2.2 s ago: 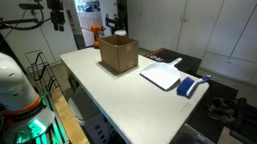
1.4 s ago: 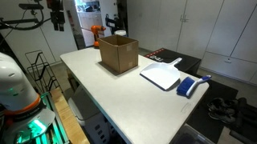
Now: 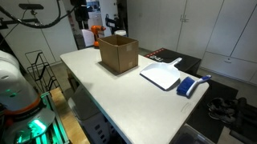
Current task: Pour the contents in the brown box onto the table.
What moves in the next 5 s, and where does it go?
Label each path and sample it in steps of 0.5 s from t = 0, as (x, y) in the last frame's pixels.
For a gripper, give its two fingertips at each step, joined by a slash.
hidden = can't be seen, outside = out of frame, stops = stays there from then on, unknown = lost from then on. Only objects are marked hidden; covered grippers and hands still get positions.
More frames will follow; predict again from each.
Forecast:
brown cardboard box: (119, 54) (119, 54) (119, 54) (119, 54) (119, 54) (119, 52) (120, 49) (119, 43) (119, 39) (120, 37) (121, 31)
gripper: (87, 29)/(82, 30) (107, 34)/(103, 32) (121, 42)/(116, 38) (126, 48)/(121, 43) (128, 53)/(124, 50) (127, 53)/(126, 52) (123, 47)/(123, 47) (120, 31)/(120, 32) (120, 30)/(120, 30) (123, 25)/(123, 25) (121, 9)/(121, 9)

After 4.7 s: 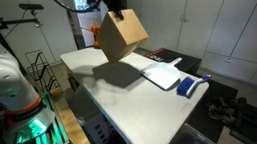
brown cardboard box: (121, 35) (121, 27) (122, 22) (124, 13) (124, 6) (123, 4) (120, 2) (118, 1) stops
black cloth bundle: hidden hidden hidden hidden (115, 30) (115, 30) (114, 27) (113, 22) (113, 26) (111, 65) (111, 69)
small dark glove: hidden hidden hidden hidden hidden hidden hidden hidden hidden (104, 56) (92, 63)
gripper: (123, 18)/(122, 18) (120, 2)/(120, 3) outside outside outside outside outside outside outside outside outside

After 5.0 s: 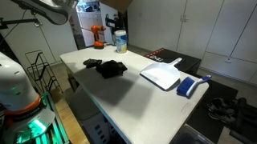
brown cardboard box: (117, 0) (113, 1) (109, 6) (108, 11) (110, 22) (110, 27) (108, 29) (109, 30) (113, 33) (120, 37) (124, 41)
gripper: outside outside outside outside outside (106, 7)/(105, 8) (105, 15)/(105, 15) (105, 15)/(105, 15) (113, 22)/(113, 22) (125, 30)/(124, 30) (129, 36)/(129, 36)

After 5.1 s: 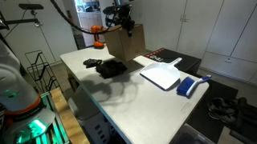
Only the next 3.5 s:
brown cardboard box: (125, 41) (127, 44) (129, 47) (131, 50) (132, 51) stops
gripper: (130, 37)/(130, 37) (135, 41)/(135, 41) (137, 45)/(136, 45) (139, 48)/(138, 47) (141, 48)/(139, 47) (139, 33)/(132, 30) (116, 16)/(112, 15) (103, 12)/(102, 14)

